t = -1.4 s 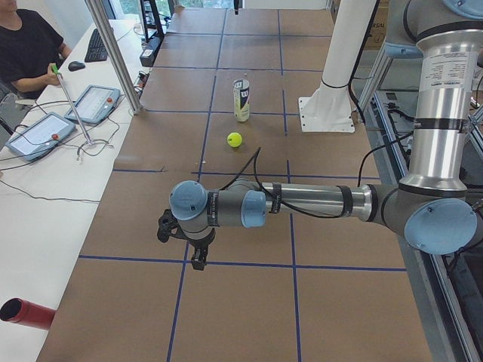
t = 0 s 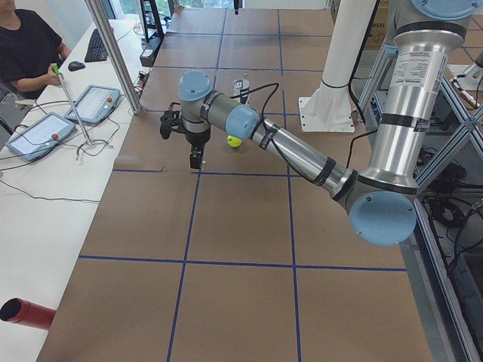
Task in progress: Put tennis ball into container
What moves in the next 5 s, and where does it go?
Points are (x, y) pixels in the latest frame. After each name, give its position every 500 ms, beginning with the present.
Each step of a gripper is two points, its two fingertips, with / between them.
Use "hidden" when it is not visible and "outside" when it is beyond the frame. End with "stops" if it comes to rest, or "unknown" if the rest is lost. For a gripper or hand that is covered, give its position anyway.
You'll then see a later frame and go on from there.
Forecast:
yellow tennis ball: (235, 140) (235, 140) (235, 140) (235, 140) (235, 140) (235, 140) (235, 140) (233, 136) (226, 113) (226, 86) (233, 76)
robot's left gripper: (197, 170)/(201, 149) (207, 140)/(211, 122) (216, 136)/(221, 120) (227, 141)/(230, 127) (231, 143)/(234, 130) (233, 148)/(235, 134) (235, 148)/(237, 134) (234, 144)/(236, 135) (223, 119)/(225, 110) (229, 89)/(230, 80) (237, 78)/(236, 69)

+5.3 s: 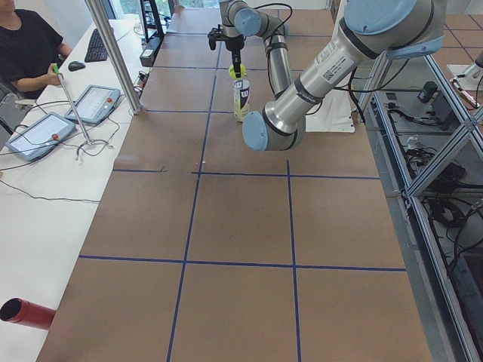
yellow tennis ball: (237, 71) (236, 74) (237, 78) (239, 82) (240, 86) stops
robot's left gripper: (239, 79)/(239, 70) (238, 82)/(238, 74) (239, 83)/(239, 74) (240, 84)/(241, 75) (241, 83)/(242, 70) (241, 83)/(244, 69) (212, 103)/(217, 88) (195, 161)/(203, 141) (199, 236)/(206, 211) (202, 254)/(208, 228) (208, 266)/(215, 240)

